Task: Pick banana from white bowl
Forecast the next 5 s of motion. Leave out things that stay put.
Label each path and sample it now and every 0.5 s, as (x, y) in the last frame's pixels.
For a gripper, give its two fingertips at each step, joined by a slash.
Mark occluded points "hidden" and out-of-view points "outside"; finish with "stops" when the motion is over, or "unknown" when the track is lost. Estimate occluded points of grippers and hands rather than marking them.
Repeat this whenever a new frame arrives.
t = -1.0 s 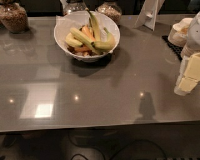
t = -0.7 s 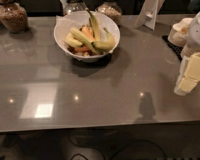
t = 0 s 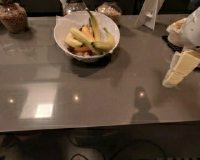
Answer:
robot gripper: (166, 85)/(167, 30) (143, 70)/(149, 16) (120, 58)/(129, 5) (120, 60)/(128, 6) (116, 61)/(122, 10) (110, 54)/(114, 24) (106, 52)/(108, 29) (103, 52)/(104, 30) (101, 52)/(103, 32) (100, 52)/(102, 34) (100, 52)/(101, 36)

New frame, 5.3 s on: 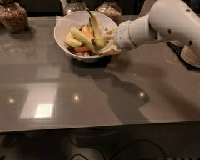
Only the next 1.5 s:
curved yellow-green banana: (104, 42) (106, 37) (109, 33) (110, 30)
robot gripper: (99, 52)/(101, 37) (101, 48)/(103, 33) (103, 44)/(106, 28) (105, 41)/(107, 25)

